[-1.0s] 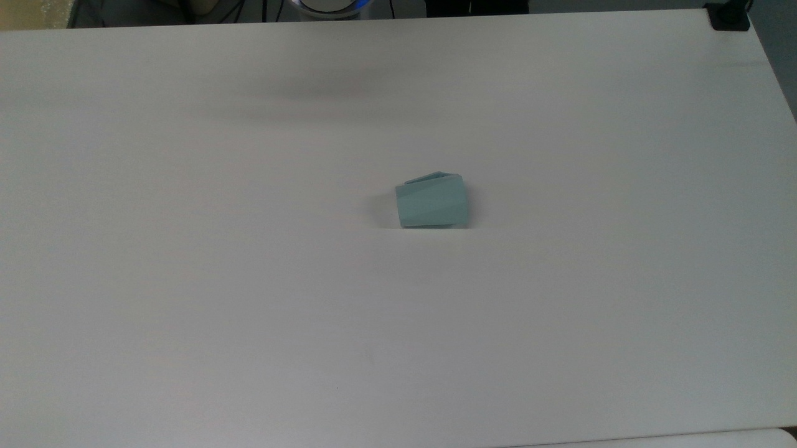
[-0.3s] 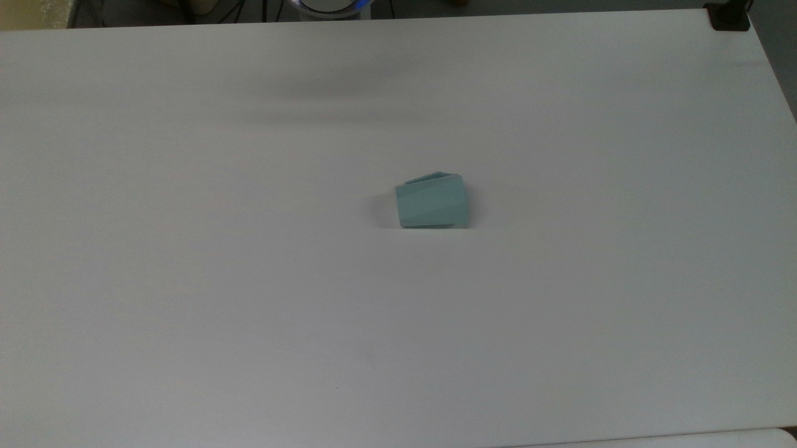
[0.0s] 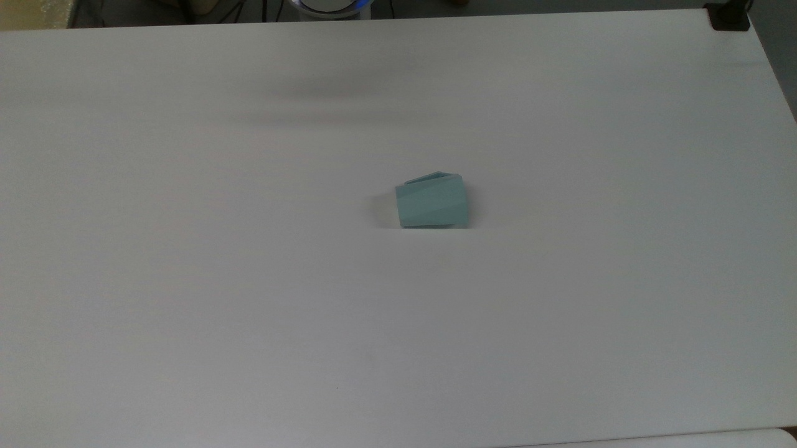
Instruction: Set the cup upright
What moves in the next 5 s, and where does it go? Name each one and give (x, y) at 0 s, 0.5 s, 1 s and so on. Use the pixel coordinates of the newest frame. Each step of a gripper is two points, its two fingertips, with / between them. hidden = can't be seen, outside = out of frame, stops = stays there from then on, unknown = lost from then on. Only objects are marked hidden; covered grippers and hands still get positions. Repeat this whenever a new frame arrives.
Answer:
black two-finger gripper: outside (261, 34)/(339, 41) (348, 104)/(419, 118) (399, 133)/(460, 148) (436, 151)/(485, 166) (451, 157)/(492, 173) (459, 169)/(495, 182) (440, 183)/(473, 196) (430, 190)/(458, 203) (428, 194)/(442, 203) (428, 194)/(441, 203)

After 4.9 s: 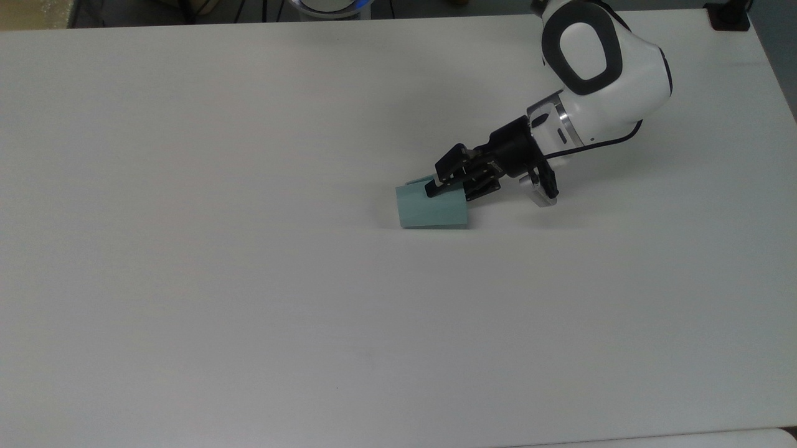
teal faceted cup: (433, 202) (434, 200) (444, 194) (449, 185) (437, 178) (386, 154) (317, 168) (323, 166) (331, 168) stops
black two-finger gripper: (428, 194)/(441, 203) (428, 192)/(440, 200) (432, 185)/(442, 190) (431, 174)/(439, 177) (412, 169)/(420, 171) (356, 145)/(362, 147) (283, 157)/(291, 160) (292, 155)/(299, 158) (298, 157)/(309, 161) (292, 150)/(324, 158) (279, 137)/(335, 151)

